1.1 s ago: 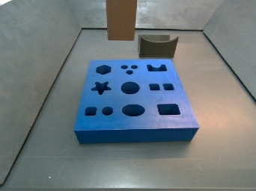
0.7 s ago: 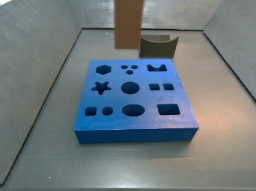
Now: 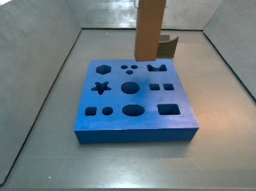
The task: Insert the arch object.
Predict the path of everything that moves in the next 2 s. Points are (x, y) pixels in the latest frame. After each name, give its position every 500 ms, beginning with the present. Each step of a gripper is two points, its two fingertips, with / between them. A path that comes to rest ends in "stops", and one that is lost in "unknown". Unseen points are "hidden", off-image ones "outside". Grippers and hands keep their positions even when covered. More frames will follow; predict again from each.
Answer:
brown arch block: (149, 25) (158, 33) (162, 43) (165, 52) (165, 59)
robot gripper: (137, 8)/(166, 8) (146, 19)/(173, 19) (152, 30)/(177, 30) (155, 40)/(180, 40) (154, 48)/(179, 47)

